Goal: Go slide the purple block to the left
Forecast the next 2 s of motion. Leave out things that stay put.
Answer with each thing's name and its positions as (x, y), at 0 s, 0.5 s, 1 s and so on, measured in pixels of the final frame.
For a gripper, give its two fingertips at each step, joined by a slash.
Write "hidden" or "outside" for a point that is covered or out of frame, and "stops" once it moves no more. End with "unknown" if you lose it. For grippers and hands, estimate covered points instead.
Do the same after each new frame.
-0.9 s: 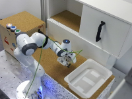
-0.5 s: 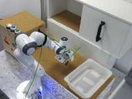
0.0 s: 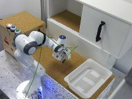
gripper: (63, 57)/(63, 57) (60, 55)/(60, 55) (59, 53)/(59, 53) (56, 49)/(56, 49) (57, 50)/(53, 46)

